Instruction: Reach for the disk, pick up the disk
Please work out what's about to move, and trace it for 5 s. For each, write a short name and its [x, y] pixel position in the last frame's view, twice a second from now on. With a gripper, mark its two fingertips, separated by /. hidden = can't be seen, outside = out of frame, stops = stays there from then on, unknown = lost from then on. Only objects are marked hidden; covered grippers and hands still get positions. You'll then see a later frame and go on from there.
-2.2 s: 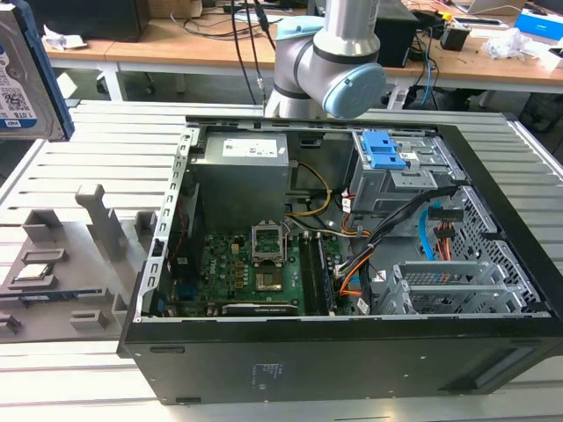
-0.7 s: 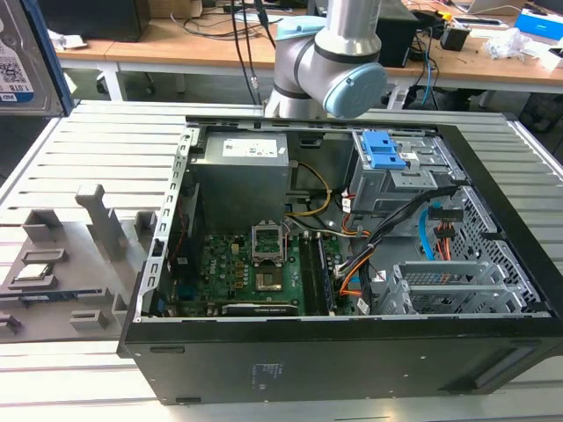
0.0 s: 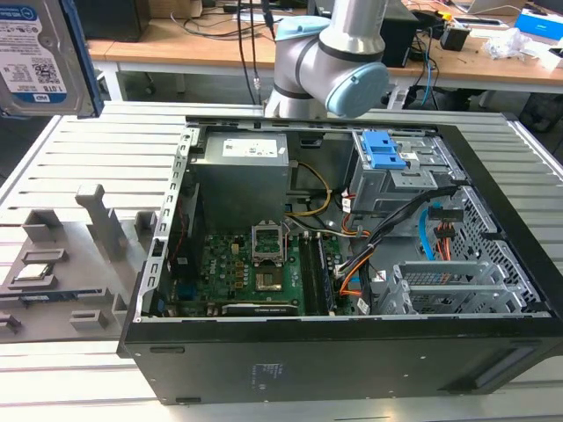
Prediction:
hard disk in blue caddy: [32, 51] [54, 52] [72, 52] [85, 53] [96, 54] [113, 54] [130, 55] [144, 55] [158, 56] [174, 56] [194, 57]
gripper: outside outside outside/[26, 1] outside/[41, 2] outside/[54, 2] outside/[69, 3] outside/[88, 4] outside/[108, 4] outside/[122, 5] outside/[141, 6] outside/[163, 7]

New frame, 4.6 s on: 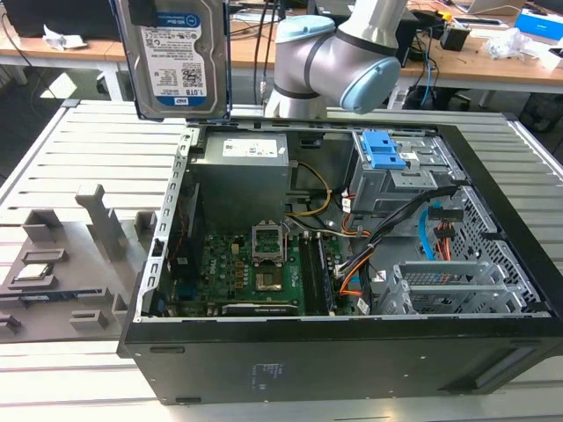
hard disk in blue caddy: [177, 56] [198, 57] [219, 57] [237, 58] [251, 58] [266, 58] [286, 59] [302, 60] [309, 58] [311, 56] [320, 56]
gripper: outside/[146, 6] outside/[167, 7] [194, 1]/[191, 8] [216, 2]/[214, 9] [231, 3]/[230, 10] [247, 4]/[247, 11] [267, 5]/[268, 12] [286, 6]/[288, 13] [293, 5]/[295, 13] [298, 3]/[300, 12] [308, 4]/[310, 12]

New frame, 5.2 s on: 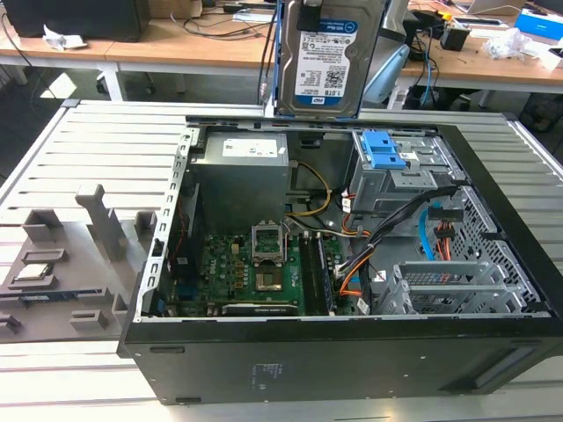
hard disk in blue caddy: [324, 56] [324, 57] [325, 59] [325, 61] [326, 64] [327, 67] [328, 68] [329, 69] stops
gripper: [308, 4]/[310, 12] [309, 4]/[310, 13] [309, 6]/[311, 15] [310, 7]/[312, 16] [310, 10]/[312, 19] [311, 12]/[313, 22] [312, 14]/[314, 23] [312, 15]/[314, 25] [313, 17]/[315, 27] stops

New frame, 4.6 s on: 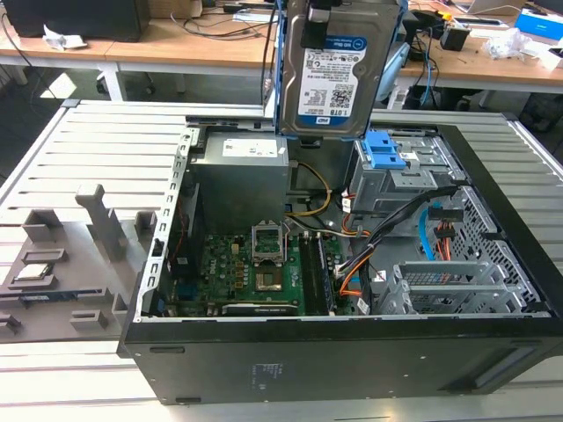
hard disk in blue caddy: [331, 71] [331, 72] [332, 73] [332, 75] [333, 77] [335, 80] [336, 84] [338, 89] [341, 95] [344, 102] [347, 110]
gripper: [313, 18]/[315, 29] [313, 19]/[316, 30] [314, 20]/[316, 31] [314, 22]/[317, 33] [315, 24]/[318, 35] [316, 26]/[318, 38] [317, 30]/[320, 42] [318, 34]/[321, 46] [320, 40]/[323, 54] [322, 47]/[326, 61] [324, 53]/[328, 68]

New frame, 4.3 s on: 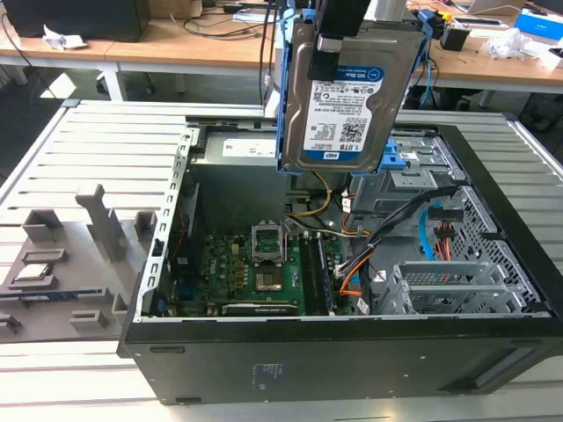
hard disk in blue caddy: [343, 99] [346, 107] [349, 114] [351, 122] [354, 129] [357, 136] [360, 142] [363, 149] [365, 157] [370, 169] [376, 181]
gripper: [322, 45]/[325, 58] [324, 51]/[327, 65] [326, 57]/[329, 72] [327, 62]/[331, 78] [330, 69]/[334, 87] [332, 76]/[336, 95] [334, 83]/[339, 102] [336, 90]/[342, 110] [338, 96]/[344, 118] [342, 106]/[348, 130] [345, 117]/[352, 143]

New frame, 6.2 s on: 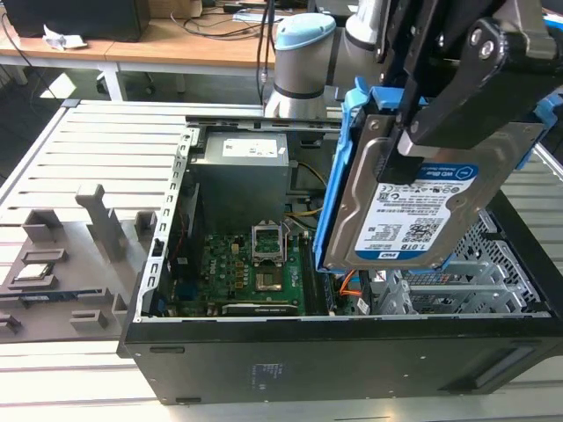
hard disk in blue caddy: [422, 191] [447, 191] [470, 192] [487, 192] [501, 194] [510, 197] [509, 204] [508, 212] [514, 213] [520, 214] [525, 215]
gripper: [394, 126]/[406, 153] [423, 127]/[437, 154] [442, 128]/[457, 154] [462, 128]/[479, 155] [481, 129]/[500, 155] [487, 135]/[506, 161] [482, 145]/[500, 172] [489, 153]/[507, 180] [511, 152]/[530, 178] [514, 159]/[533, 184] [512, 167]/[530, 192]

